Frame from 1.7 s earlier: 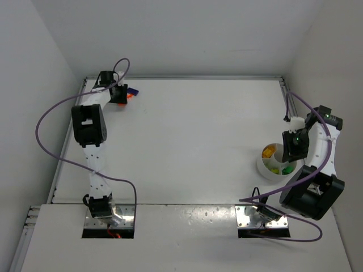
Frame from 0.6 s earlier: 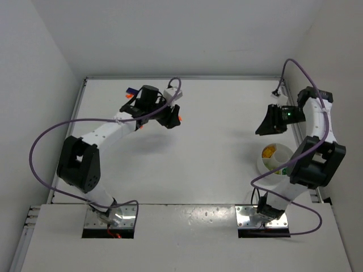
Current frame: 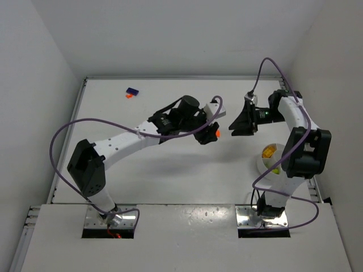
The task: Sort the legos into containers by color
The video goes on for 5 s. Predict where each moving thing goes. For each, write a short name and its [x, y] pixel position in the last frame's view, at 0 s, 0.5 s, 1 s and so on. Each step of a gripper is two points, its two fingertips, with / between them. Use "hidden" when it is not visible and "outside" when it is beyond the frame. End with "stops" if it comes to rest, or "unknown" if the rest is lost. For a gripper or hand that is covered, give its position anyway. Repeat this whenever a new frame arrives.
round orange lego piece: [217, 133] [224, 137] [227, 138] [227, 137] [237, 134] [268, 135] [285, 145] [283, 153] [281, 156] stops
robot's left gripper: [212, 130]/[217, 139] [222, 136]/[227, 145] [222, 134]/[226, 144] [221, 134]/[225, 143] [188, 119]/[200, 132] [147, 107]/[164, 116] [128, 108]/[145, 112] [128, 110]/[143, 114] [124, 111]/[139, 114] [117, 108]/[133, 110] [122, 100]/[131, 101]
robot's right gripper: [229, 129]/[231, 134] [225, 131]/[227, 138] [223, 136]/[224, 140] [223, 139]/[223, 139] [236, 134]/[236, 134] [270, 136]/[270, 136] [286, 144]/[286, 145] [283, 153]/[283, 153] [282, 153]/[286, 154] stops

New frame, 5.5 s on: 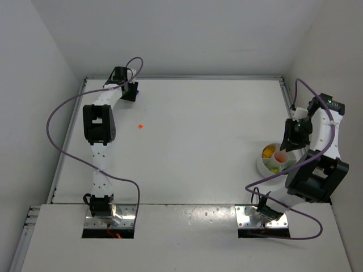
small orange lego: hidden [129, 97] [130, 97] [131, 99] hidden hidden hidden [129, 104] hidden [132, 104] [132, 104]
robot's left gripper: [125, 99]/[134, 100] [126, 95]/[135, 97] [129, 94]/[136, 96] [132, 98]/[136, 99] [131, 106]/[135, 106] [128, 107]/[134, 108] [122, 109]/[128, 109] [123, 105]/[129, 106] [125, 103]/[131, 104] [127, 103]/[133, 104] [130, 103]/[135, 104]

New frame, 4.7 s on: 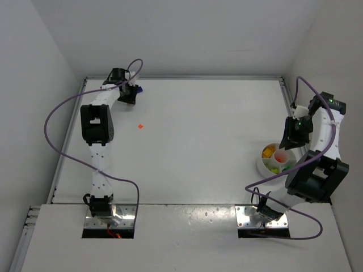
small orange lego: [132, 104] [132, 104] [136, 109] [163, 118] [195, 115] [198, 117] hidden hidden hidden hidden hidden
robot's left gripper: [129, 102]/[136, 104] [132, 103]/[135, 104] [136, 108]/[137, 108] [166, 114]/[167, 114] [195, 115]/[196, 115] [199, 114]/[200, 114] [201, 116]/[202, 116] [202, 117]/[202, 117] [193, 119]/[198, 115] [174, 108]/[181, 106] [164, 113]/[174, 115]
robot's right gripper: [281, 147]/[285, 148] [281, 147]/[285, 148] [271, 143]/[275, 144] [249, 129]/[254, 127] [218, 128]/[223, 123] [206, 121]/[213, 113] [197, 124]/[204, 113] [199, 122]/[201, 118] [205, 122]/[208, 118] [243, 136]/[247, 133] [277, 147]/[282, 145]

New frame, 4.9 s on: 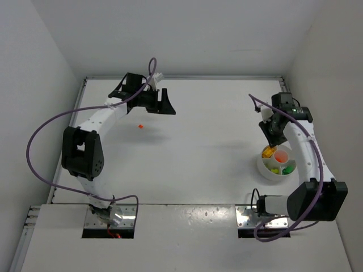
robot's left gripper: [166, 111]/[175, 113] [160, 113]/[169, 117] [156, 113]/[166, 118] [155, 113]/[165, 118] [152, 113]/[163, 117] [136, 112]/[145, 116] [132, 119]/[142, 124] [135, 124]/[144, 129] [139, 124]/[143, 127] stops
robot's right gripper: [272, 146]/[277, 143] [280, 152]/[285, 150] [282, 157]/[287, 156] [282, 158]/[288, 156] [281, 158]/[289, 155] [279, 149]/[287, 147] [277, 149]/[285, 146] stops

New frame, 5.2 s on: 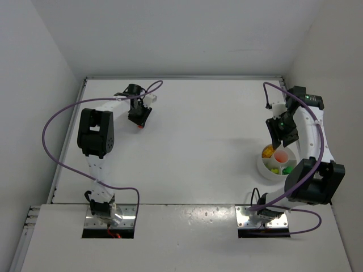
small orange lego: [141, 126] [141, 126] [141, 126] [141, 126] [155, 121] [171, 115] [180, 117] [183, 123] hidden hidden hidden
robot's left gripper: [139, 124]/[144, 127] [139, 125]/[144, 127] [139, 126]/[144, 128] [141, 127]/[143, 128] [157, 128]/[159, 129] [174, 111]/[174, 110] [180, 116]/[181, 115] [183, 124]/[183, 123] [184, 125]/[184, 124] [184, 126]/[185, 125] [169, 121]/[172, 115]
robot's right gripper: [275, 148]/[283, 146] [275, 148]/[283, 146] [275, 148]/[283, 146] [274, 148]/[283, 146] [253, 116]/[260, 113] [217, 130]/[221, 124] [192, 127]/[194, 121] [186, 128]/[187, 122] [182, 129]/[183, 123] [182, 127]/[182, 124] [197, 130]/[197, 128]

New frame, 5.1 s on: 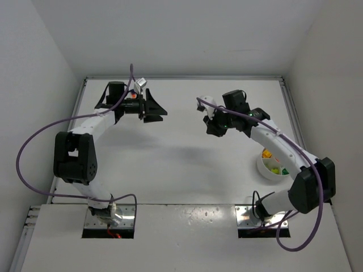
small orange lego: hidden [273, 135] [282, 145] [284, 154] hidden hidden hidden hidden hidden hidden hidden
robot's left gripper: [163, 119]/[168, 113] [156, 109]/[168, 112] [147, 111]/[163, 117] [138, 111]/[154, 117] [135, 113]/[150, 118] [129, 110]/[143, 113] [128, 116]/[137, 117] [131, 105]/[142, 105] [132, 98]/[142, 98] [132, 98]/[139, 97] [131, 97]/[137, 96]
robot's right gripper: [207, 131]/[209, 128] [252, 125]/[254, 124] [283, 144]/[286, 143] [281, 157]/[284, 156] [281, 155]/[286, 154] [281, 147]/[288, 145] [279, 145]/[285, 144] stops

